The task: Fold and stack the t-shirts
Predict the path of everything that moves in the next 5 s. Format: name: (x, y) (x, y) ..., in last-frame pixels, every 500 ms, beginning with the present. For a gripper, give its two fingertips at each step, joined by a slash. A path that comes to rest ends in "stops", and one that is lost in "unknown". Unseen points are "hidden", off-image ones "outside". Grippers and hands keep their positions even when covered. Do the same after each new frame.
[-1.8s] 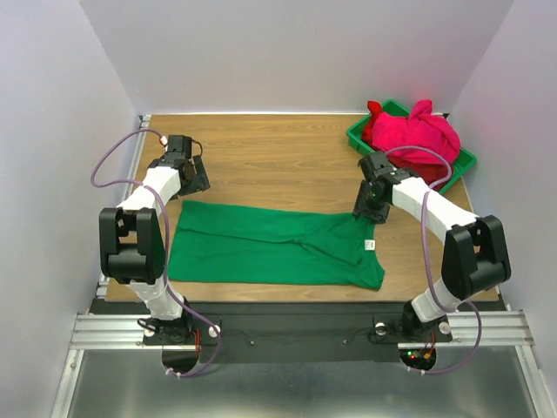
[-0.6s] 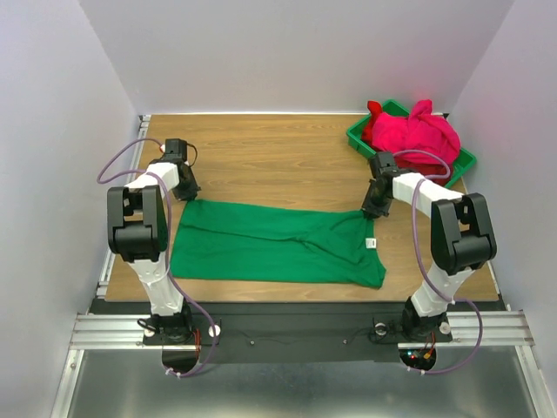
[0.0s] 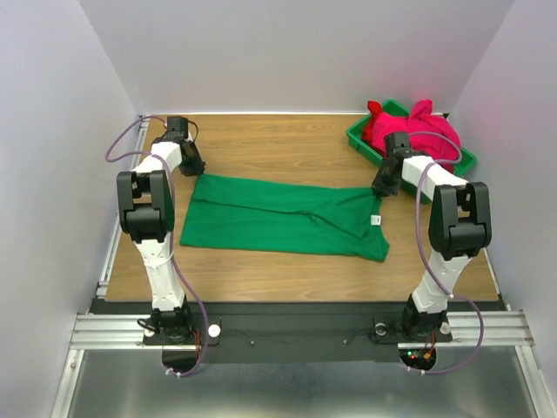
robot's left gripper: (197, 174)/(204, 171) (186, 181)/(199, 175) (190, 194)/(200, 190) (192, 194)/(201, 190) (195, 195)/(202, 192) (200, 195)/(207, 193) (196, 195)/(203, 193) (200, 197)/(200, 197) stops
robot's right gripper: (376, 193)/(378, 194) (368, 184)/(383, 191) (368, 191)/(383, 198) (367, 192)/(383, 199) (366, 193)/(381, 200) (363, 194)/(378, 200) (361, 194)/(376, 201) (350, 189)/(366, 194) (319, 194)/(334, 196) (322, 195)/(333, 196) (326, 203)/(326, 203)

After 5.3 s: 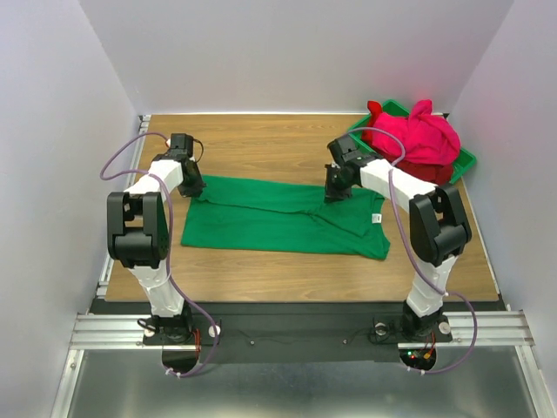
robot's left gripper: (199, 194)/(199, 194) (197, 193)/(197, 193) (193, 200)/(193, 200) (191, 210)/(191, 210) (183, 212)/(196, 208) (190, 184)/(211, 178) (220, 187)/(240, 184) (221, 194)/(241, 191) (221, 195)/(241, 192) (221, 196)/(241, 193) (235, 194)/(256, 194)
robot's right gripper: (325, 201)/(325, 201) (327, 210)/(327, 210) (330, 217)/(330, 217) (328, 227)/(328, 227) (317, 242)/(325, 240) (315, 226)/(333, 224) (336, 221)/(353, 222) (338, 229)/(350, 230) (341, 237)/(342, 237) (339, 240)/(340, 240) (329, 225)/(346, 227)

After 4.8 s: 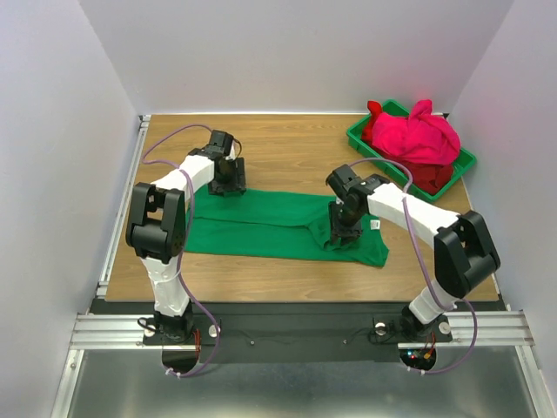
robot's left gripper: (224, 194)/(245, 192) (265, 190)/(285, 194) (285, 201)/(303, 208) (299, 222)/(318, 231) (304, 231)/(326, 235) (308, 234)/(331, 234) (314, 240)/(331, 240) (319, 242)/(325, 241) (319, 242)/(321, 242) (314, 236)/(316, 236) (304, 241)/(318, 241)
robot's right gripper: (332, 243)/(342, 243) (342, 225)/(360, 229) (357, 236)/(374, 240) (361, 238)/(365, 239) (359, 234)/(363, 235) (359, 234)/(363, 234) (360, 232)/(363, 232) (360, 234)/(365, 235) (361, 240)/(364, 240) (361, 241)/(361, 241) (362, 250)/(367, 251)

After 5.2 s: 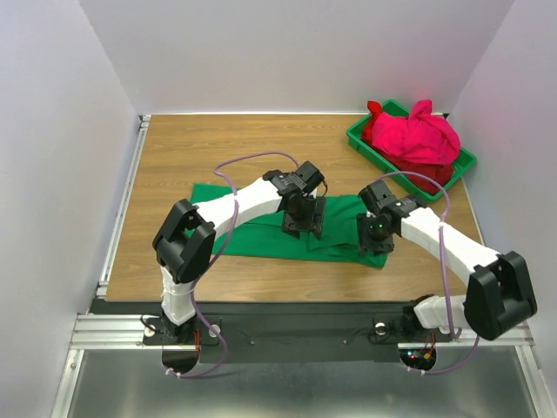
green t-shirt: (282, 225) (282, 225) (282, 225) (282, 225) (280, 225) (278, 225) (265, 216) (254, 209) (253, 209) (253, 209) (260, 211)
robot's left gripper: (299, 237)/(320, 238) (258, 202)/(280, 198) (243, 204)/(264, 201) (226, 208)/(247, 203) (222, 199)/(242, 194) (222, 202)/(242, 197) (208, 207)/(227, 201) (199, 220)/(220, 213) (202, 211)/(223, 205) (217, 219)/(238, 214) (235, 224)/(255, 220)
robot's right gripper: (361, 253)/(375, 253) (349, 219)/(364, 220) (344, 245)/(355, 246) (346, 256)/(357, 257) (344, 220)/(356, 222) (342, 229)/(354, 231) (324, 200)/(336, 201) (301, 164)/(315, 167) (308, 165)/(328, 167) (305, 180)/(323, 181) (305, 167)/(322, 170)

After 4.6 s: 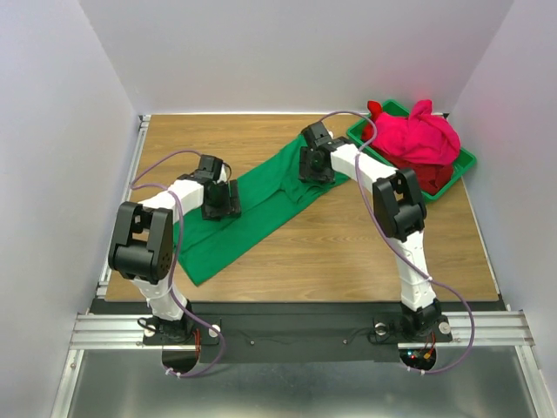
green t-shirt: (253, 209) (262, 211) (287, 210) (309, 206) stops
robot's left gripper: (220, 219)/(241, 215) (238, 226)/(259, 222) (278, 243)/(299, 236) (307, 227)/(328, 221) (264, 222)/(287, 215) (255, 262)/(278, 257) (260, 265)/(283, 261) (260, 271)/(282, 267) (260, 276)/(278, 272) (267, 275)/(277, 273) (271, 277)/(271, 277)
robot's right gripper: (304, 179)/(322, 181) (305, 163)/(322, 166) (307, 145)/(324, 149) (306, 140)/(326, 141) (328, 132)/(352, 134) (348, 257)/(367, 262) (348, 269)/(364, 274) (346, 278)/(359, 282) (347, 279)/(351, 280) stops

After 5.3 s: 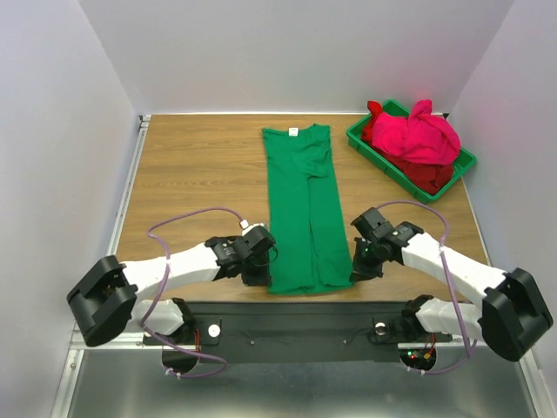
green t-shirt: (305, 212) (304, 210) (302, 197) (304, 191) (305, 186) (306, 181) stops
robot's left gripper: (271, 283)/(271, 283) (279, 275)/(279, 275) (272, 246)/(272, 246) (272, 212)/(272, 212) (272, 197)/(272, 197) (273, 194)/(277, 193) (264, 181)/(287, 174) (270, 221)/(293, 217) (271, 227)/(294, 223) stops
robot's right gripper: (352, 280)/(352, 280) (347, 257)/(347, 257) (338, 224)/(338, 224) (334, 195)/(334, 195) (338, 181)/(338, 181) (335, 175)/(337, 175) (323, 164)/(344, 166) (335, 205)/(356, 207) (340, 213)/(358, 215) (346, 217)/(359, 219) (348, 219)/(351, 219)

